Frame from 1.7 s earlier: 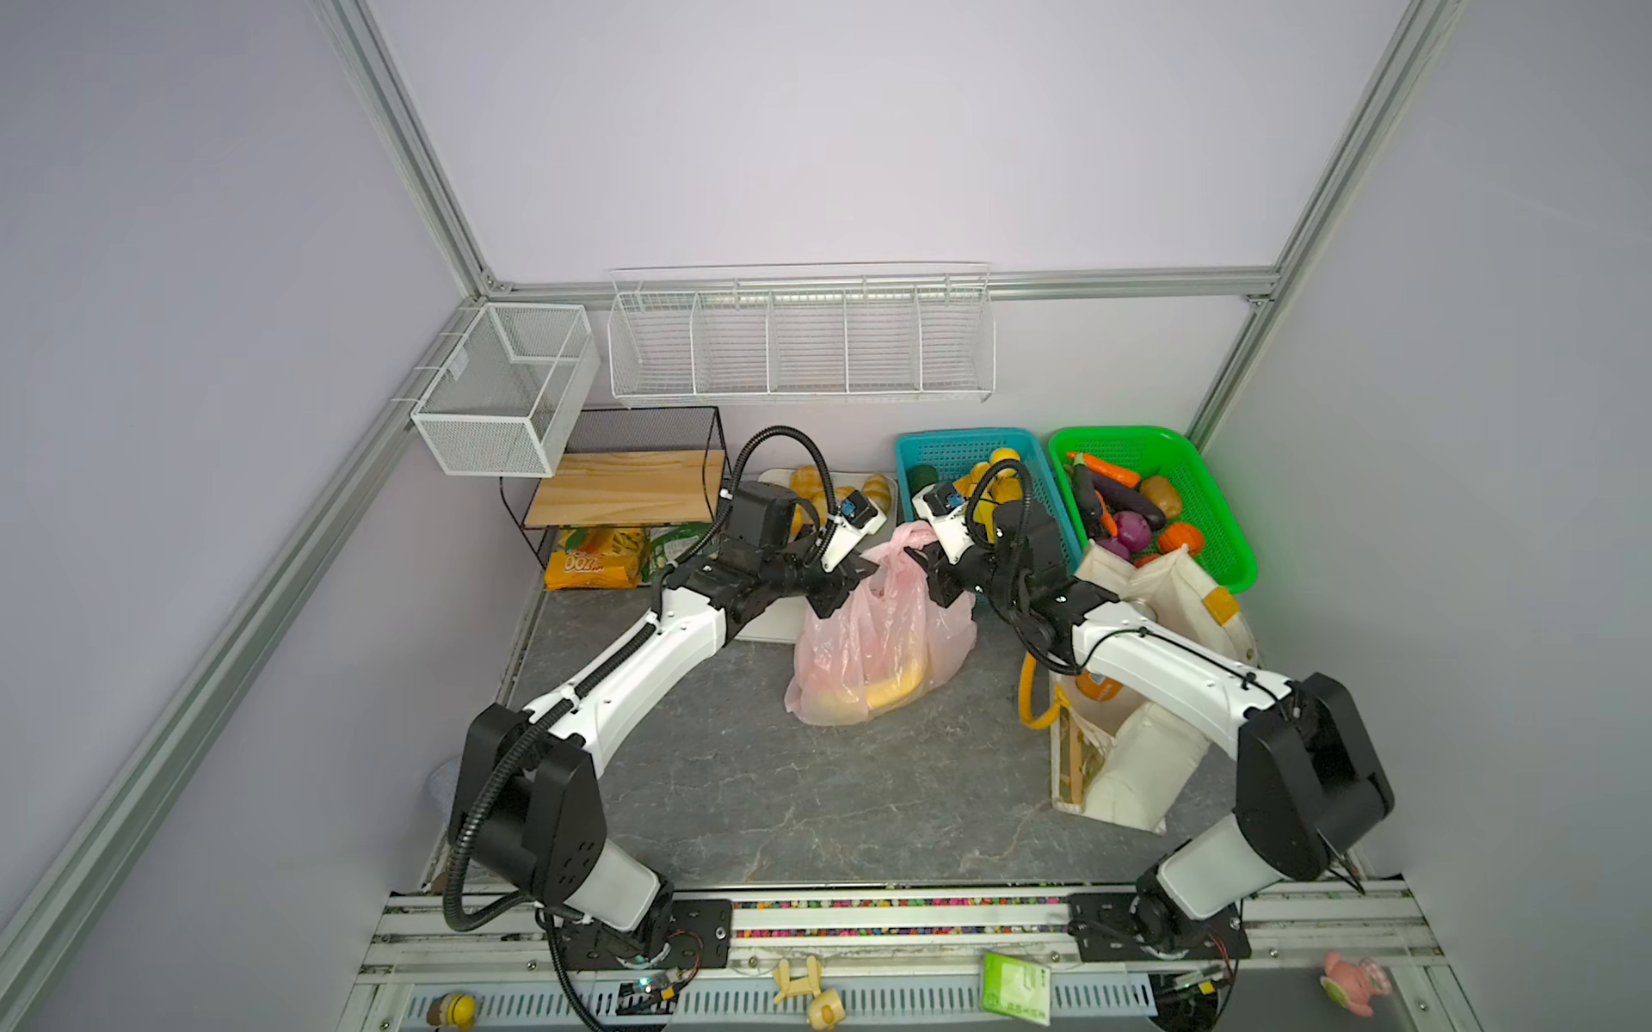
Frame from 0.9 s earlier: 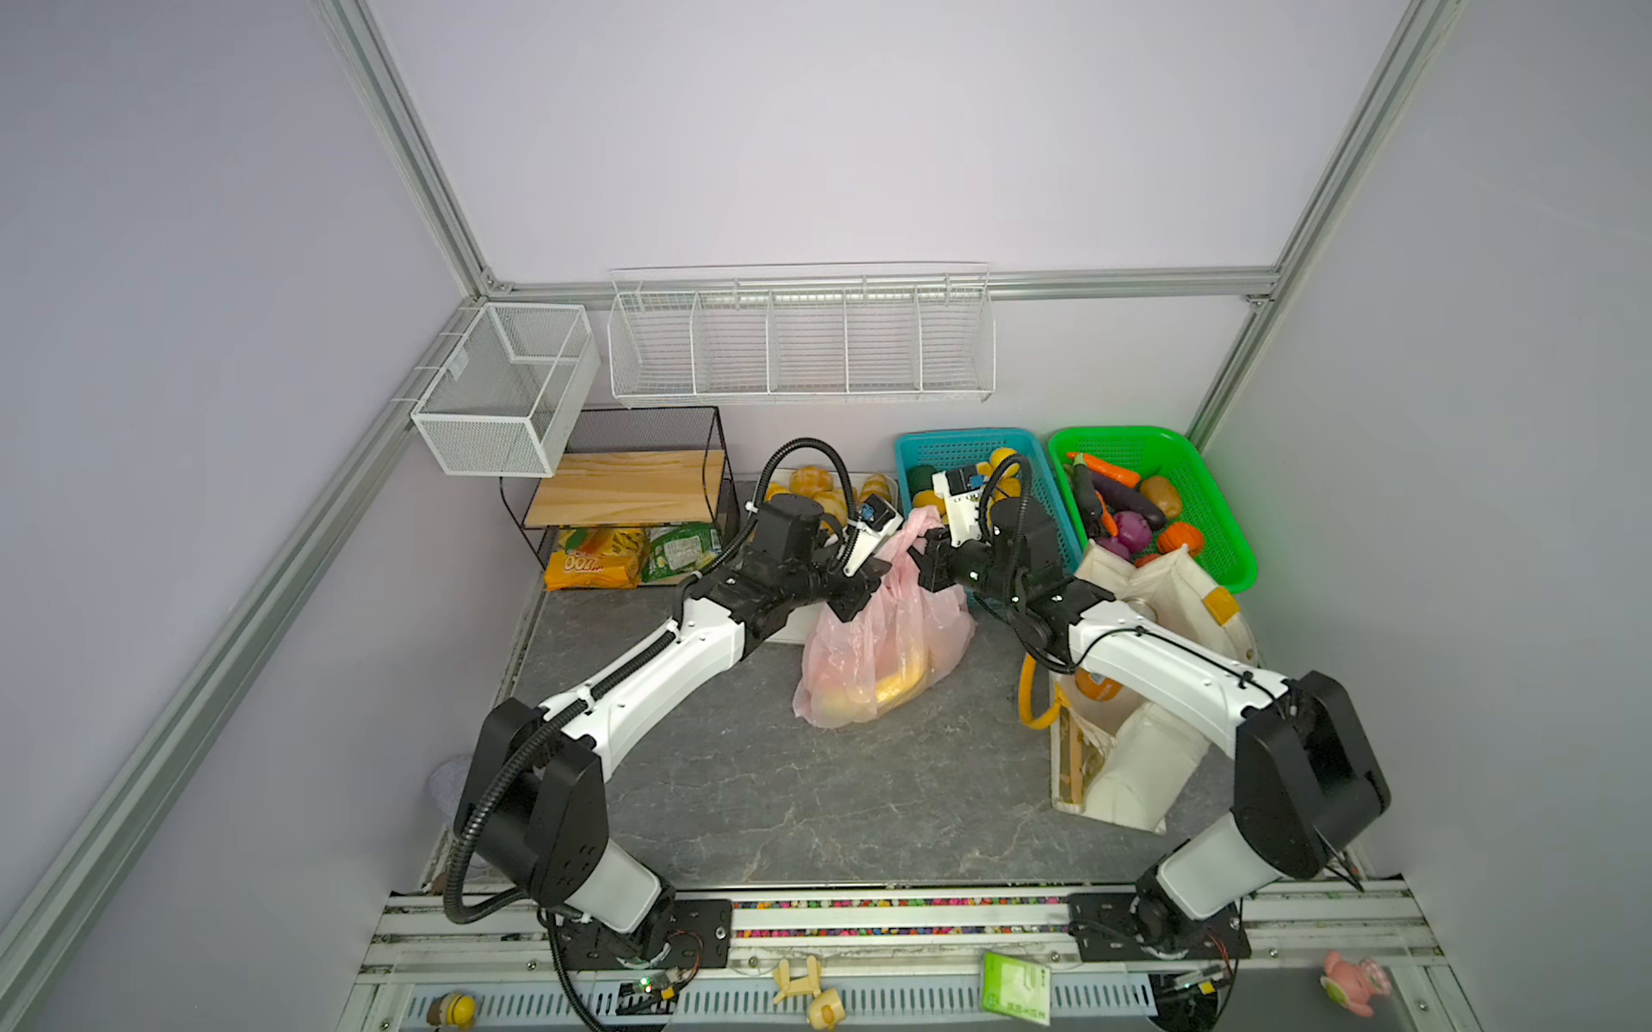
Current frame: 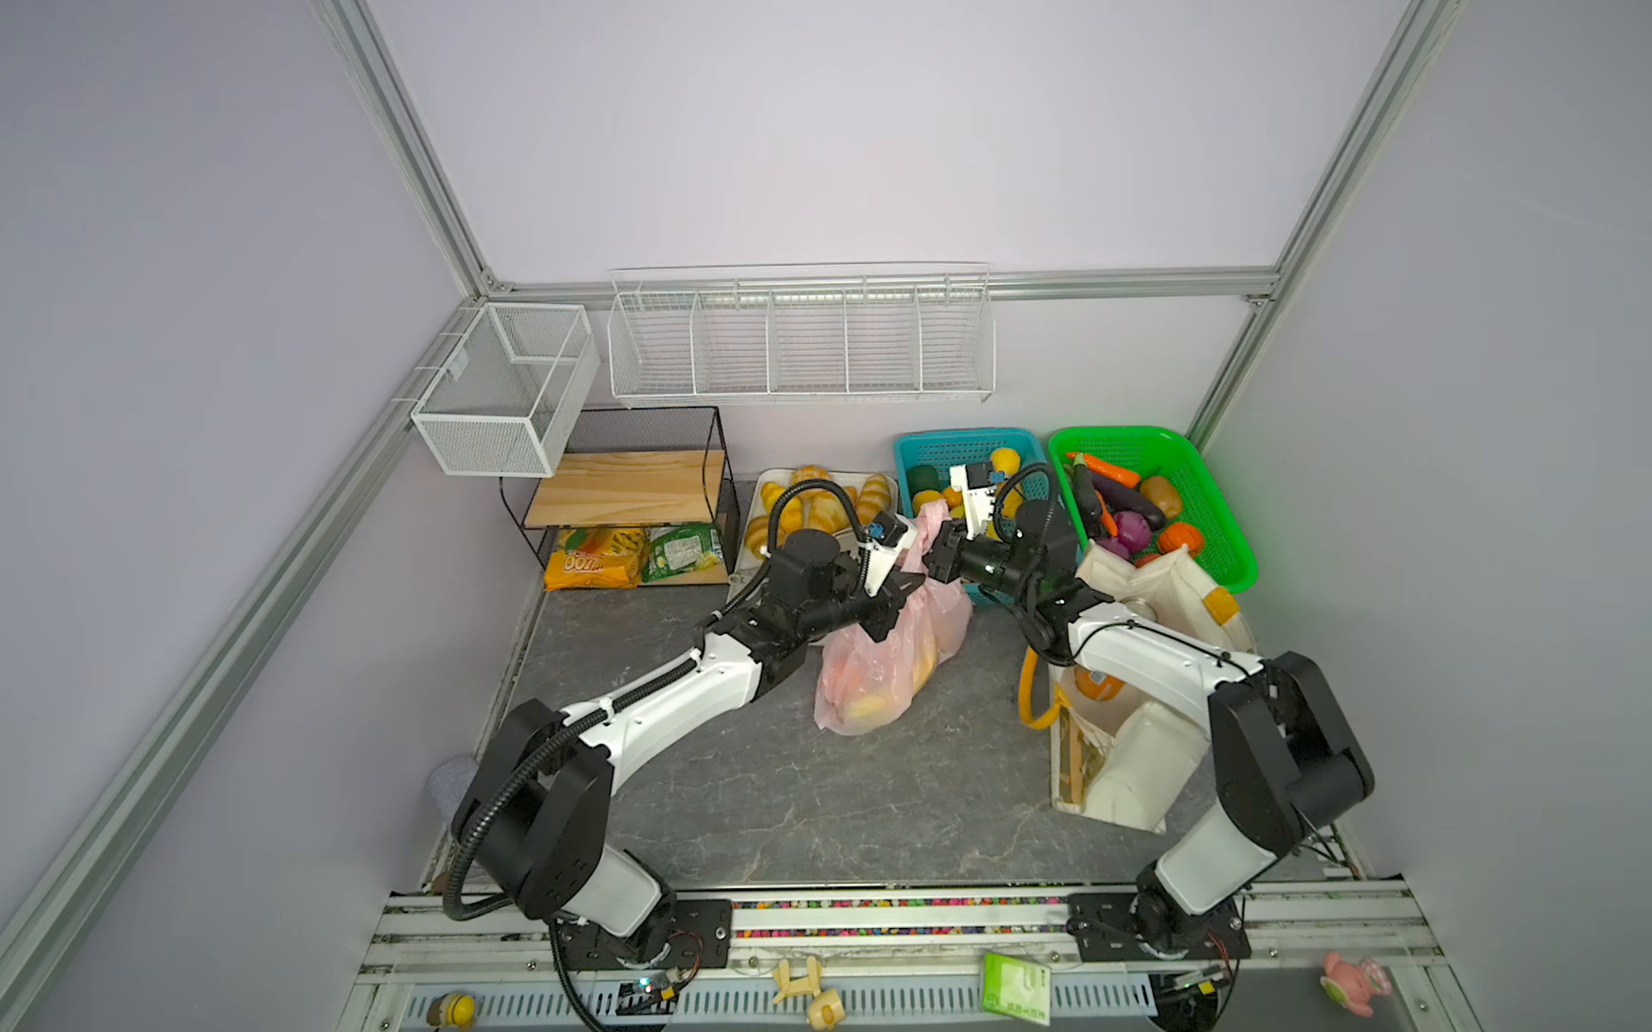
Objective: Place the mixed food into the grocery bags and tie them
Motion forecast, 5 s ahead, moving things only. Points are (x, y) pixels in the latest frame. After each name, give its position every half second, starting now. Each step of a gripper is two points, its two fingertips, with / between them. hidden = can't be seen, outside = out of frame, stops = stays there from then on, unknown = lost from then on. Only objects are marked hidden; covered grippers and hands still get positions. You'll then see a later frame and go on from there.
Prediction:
pink plastic bag of food: (891, 637) (896, 652) (901, 667) (903, 676) stops
left gripper: (927, 573)/(919, 583) (919, 596)/(912, 606) (911, 618)/(905, 629) (916, 640)/(909, 650) (920, 628)/(936, 648) (893, 611)/(921, 637) (902, 617)/(914, 636) (911, 623)/(911, 635) (913, 624)/(912, 635) (905, 622)/(903, 636) (898, 625)/(896, 641)
right gripper: (927, 550)/(927, 562) (935, 568)/(934, 580) (942, 587)/(941, 598) (947, 599)/(945, 609) (949, 600)/(947, 611) stops

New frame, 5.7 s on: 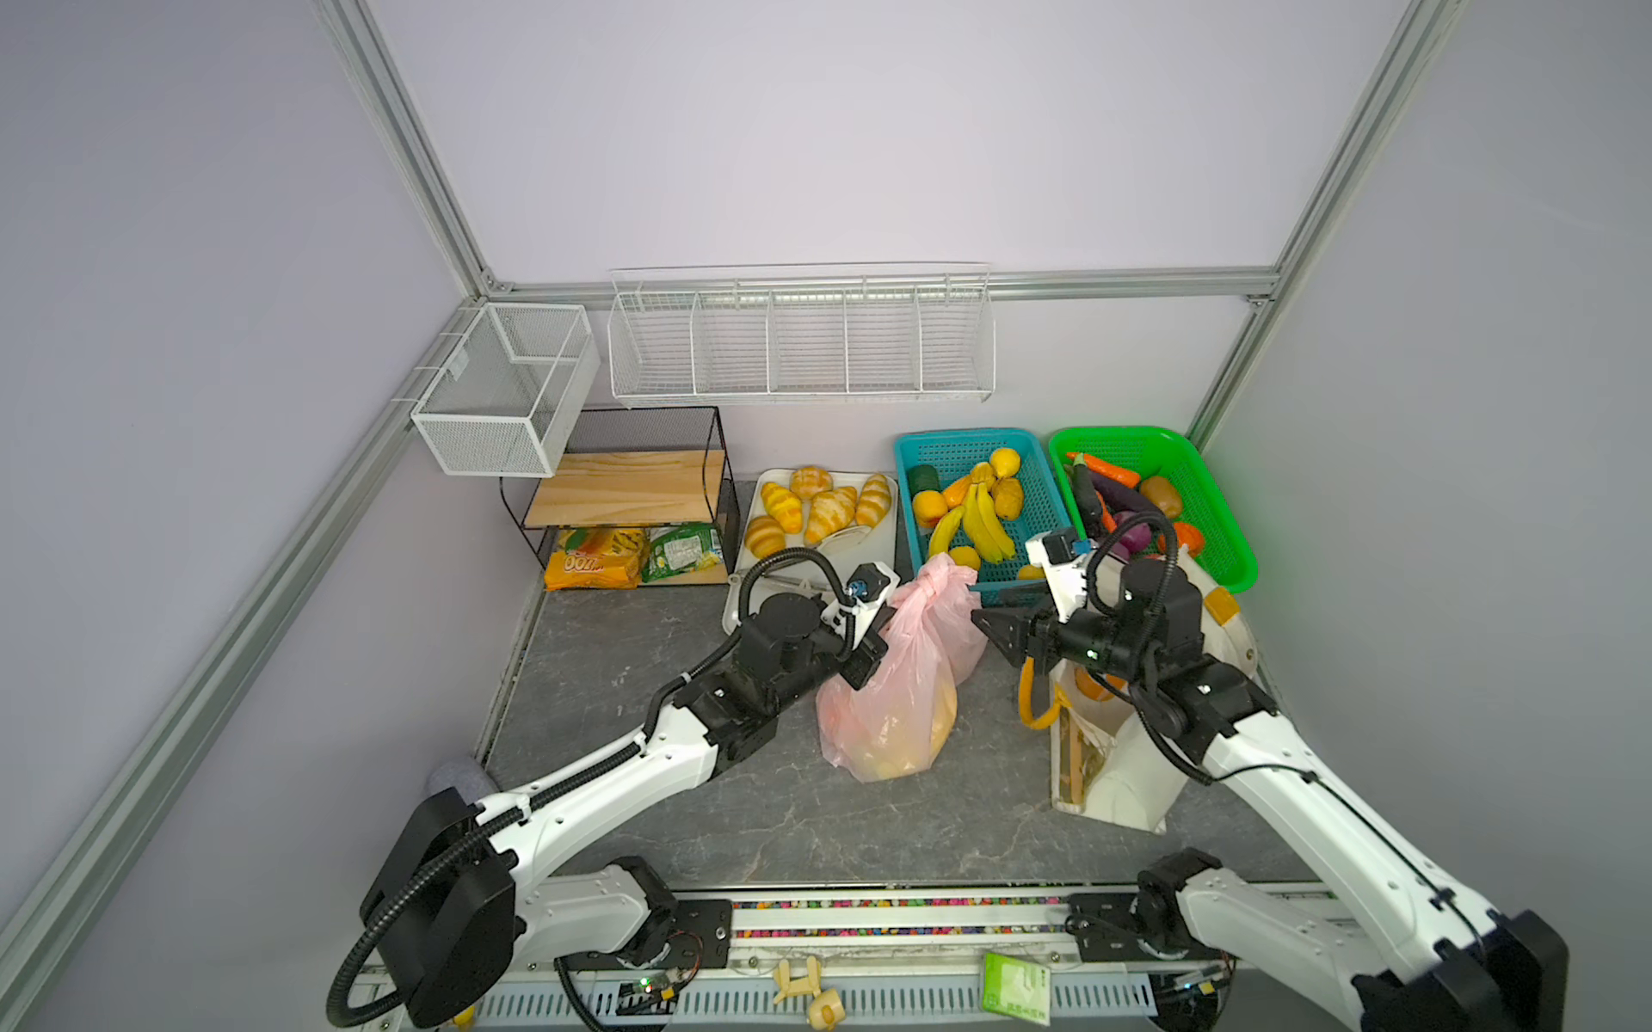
pink plastic bag of food: (901, 681) (901, 681) (901, 678) (899, 677) (889, 682) (888, 688) (894, 691) (884, 685) (871, 682) (856, 677) (849, 681)
left gripper: (891, 619)/(888, 635) (891, 619)/(888, 635) (891, 619)/(888, 634) (888, 615)/(883, 631) (868, 624)/(862, 639) (863, 639)/(857, 652) (849, 651)/(846, 661) (798, 636)/(796, 646) (769, 623)/(769, 633) (746, 614)/(748, 624) (729, 621)/(732, 631)
right gripper: (973, 611)/(978, 624) (956, 594)/(961, 604) (968, 578)/(968, 588) (983, 578)/(985, 588) (996, 596)/(997, 607) (1011, 601)/(1011, 611) (1030, 594)/(1030, 604) (1024, 598)/(1024, 608) (1006, 605)/(1006, 615) (986, 618)/(986, 628) (976, 634)/(976, 644)

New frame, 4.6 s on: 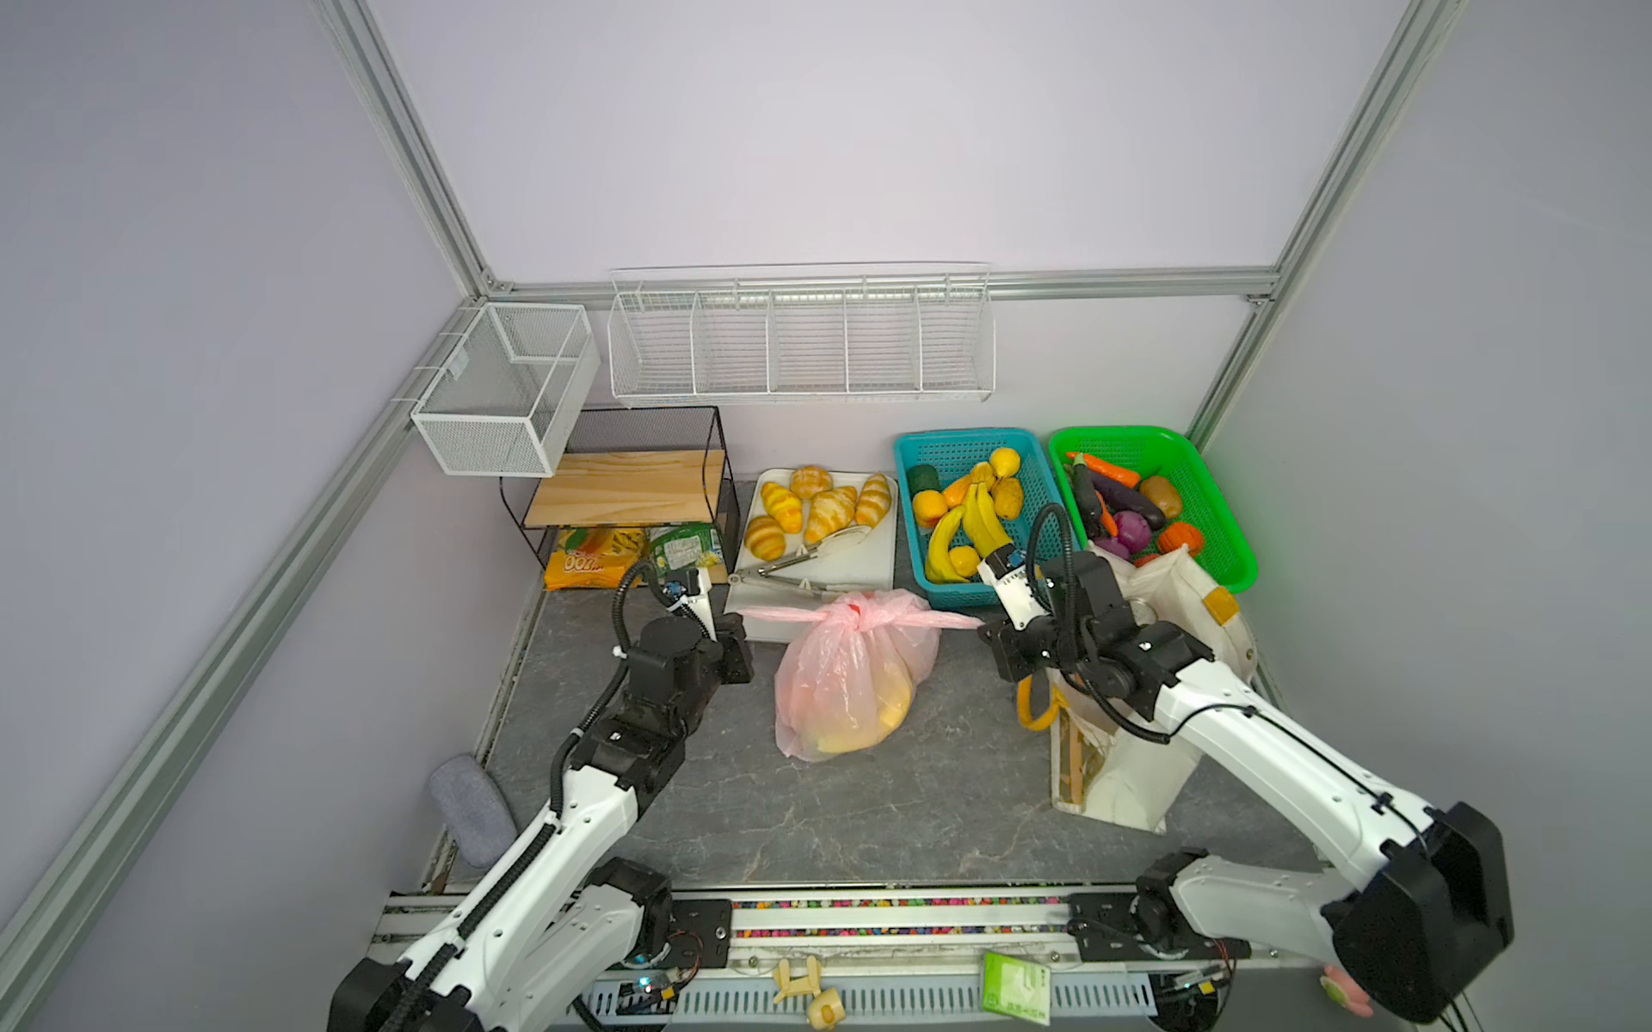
pink plastic bag of food: (852, 676) (849, 682) (846, 684) (843, 684) (839, 684) (841, 699) (857, 674) (896, 598) (1045, 551) (1146, 581) (1147, 598)
left gripper: (741, 611)/(743, 622) (727, 623)/(730, 634) (725, 630)/(728, 640) (722, 631)/(727, 643) (707, 627)/(723, 645) (707, 631)/(718, 666) (696, 630)/(714, 657) (669, 623)/(704, 621) (831, 612)/(840, 624) (1001, 628)/(1002, 651) (1059, 630)/(1061, 647)
right gripper: (981, 622)/(981, 632) (975, 635)/(975, 646) (974, 637)/(973, 648) (974, 639)/(972, 649) (965, 648)/(965, 658) (877, 663)/(892, 675) (878, 650)/(894, 662) (938, 579)/(947, 590) (1100, 540)/(1104, 554) (1189, 562)/(1190, 578) (1187, 572)/(1185, 588)

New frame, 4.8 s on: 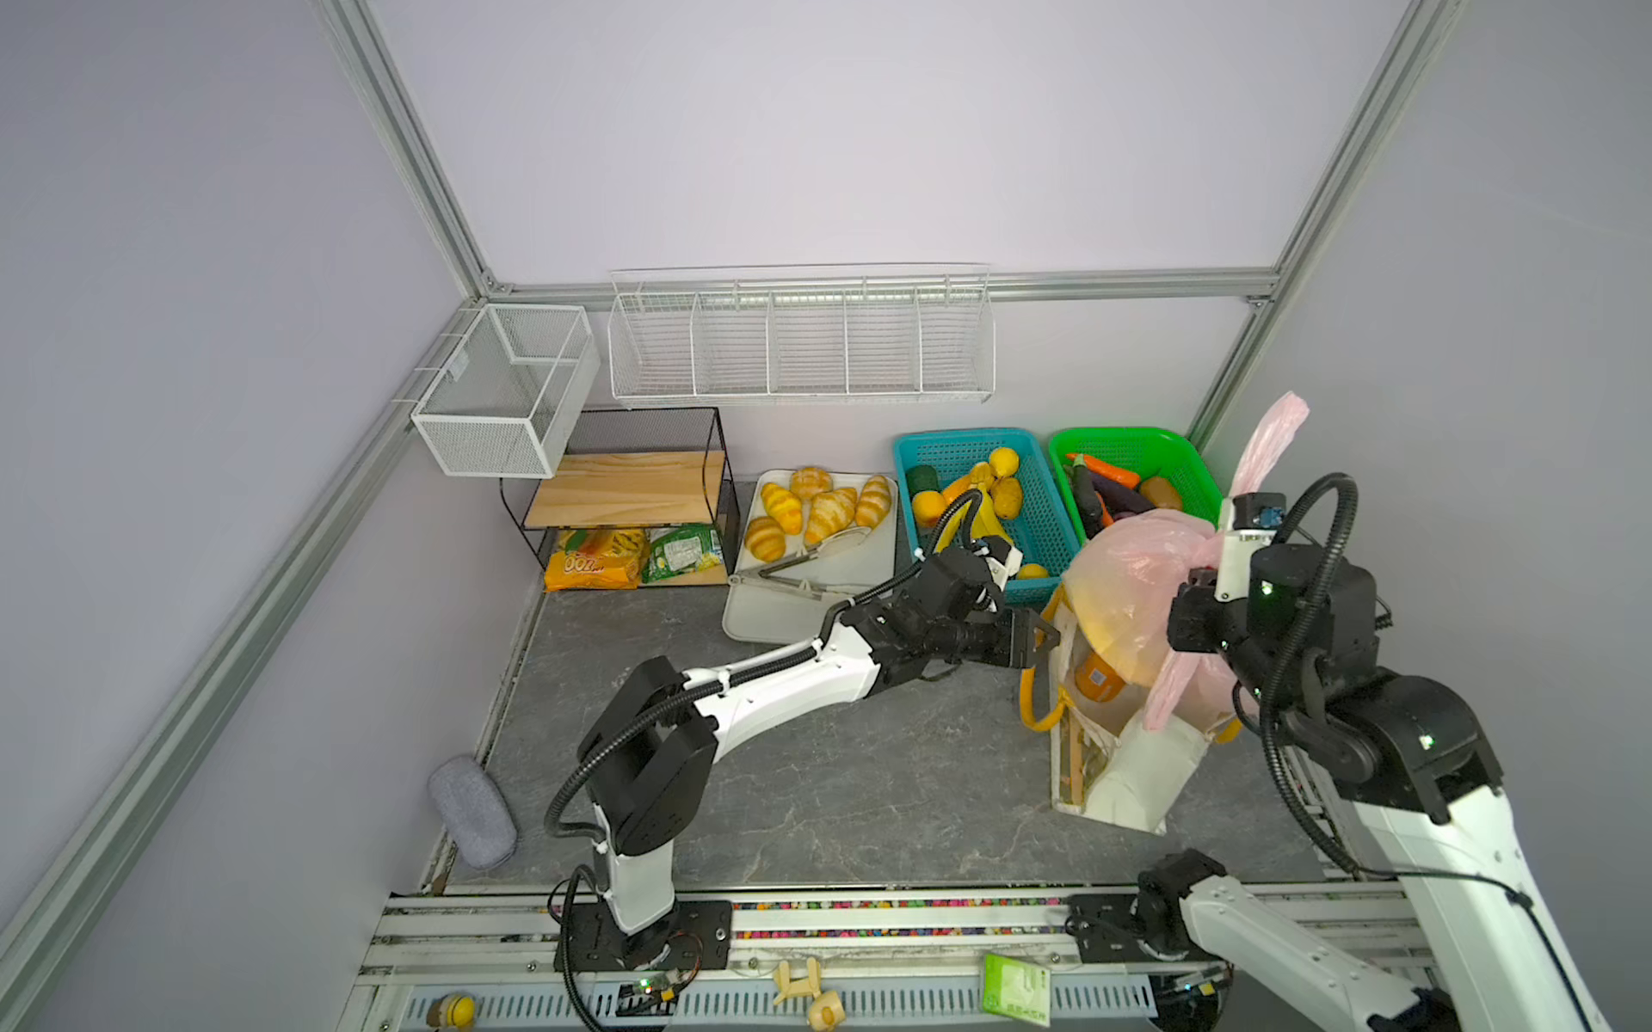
pink plastic bag of food: (1154, 593) (1138, 604) (1136, 605) (1136, 626) (1136, 641) (1140, 655) (1144, 668) (1131, 679) (1038, 686) (977, 682) (946, 677)
white tote bag with yellow handles: (1144, 689) (1143, 689) (1141, 689) (1139, 689) (1138, 689) (1138, 689) (1138, 689) (1123, 694) (1020, 697) (964, 699) (936, 692)
left gripper: (1053, 627)/(1056, 645) (1066, 635)/(1068, 650) (1061, 642)/(1061, 653) (1057, 642)/(1057, 653) (1057, 642)/(1057, 653) (1058, 642)/(1058, 653) (1056, 642)/(1056, 653) (1048, 640)/(1048, 650) (960, 622)/(960, 632) (894, 615)/(891, 626) (868, 613)/(866, 623)
right gripper: (1195, 570)/(1193, 586) (1177, 575)/(1174, 591) (1175, 576)/(1175, 591) (1181, 619)/(1178, 635) (1172, 642)/(1169, 659) (1129, 601)/(1128, 628) (1094, 609)/(1094, 637) (1110, 604)/(1110, 632) (1025, 635)/(1040, 660) (956, 650)/(971, 671) (944, 651)/(959, 672)

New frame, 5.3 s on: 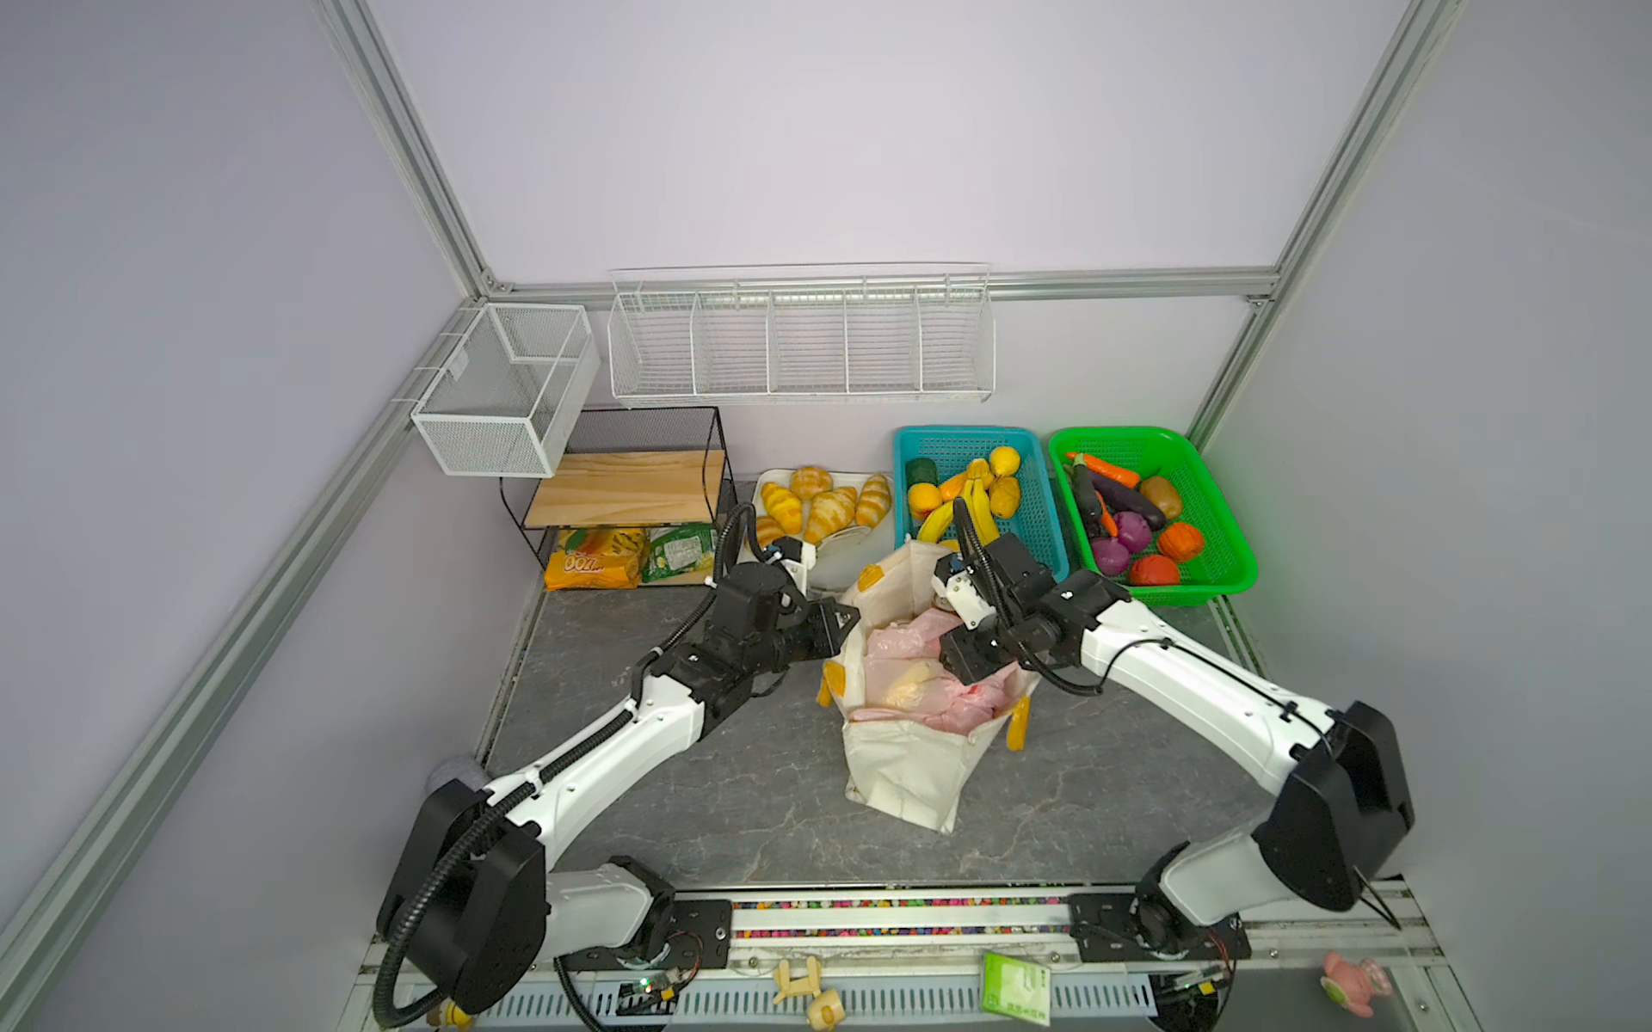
left gripper: (860, 611)/(857, 622) (855, 609)/(853, 620) (854, 609)/(852, 619) (854, 609)/(852, 619) (854, 609)/(852, 619) (854, 609)/(852, 619) (850, 592)/(848, 613) (741, 611)/(750, 635) (671, 611)/(692, 642) (679, 611)/(696, 641) (686, 611)/(700, 640)
right gripper: (945, 650)/(960, 671) (932, 652)/(947, 673) (954, 644)/(972, 667) (931, 649)/(949, 672) (919, 645)/(937, 668) (913, 639)/(931, 662) (983, 585)/(1000, 624) (1113, 586)/(1126, 615) (1079, 627)/(1089, 658) stops

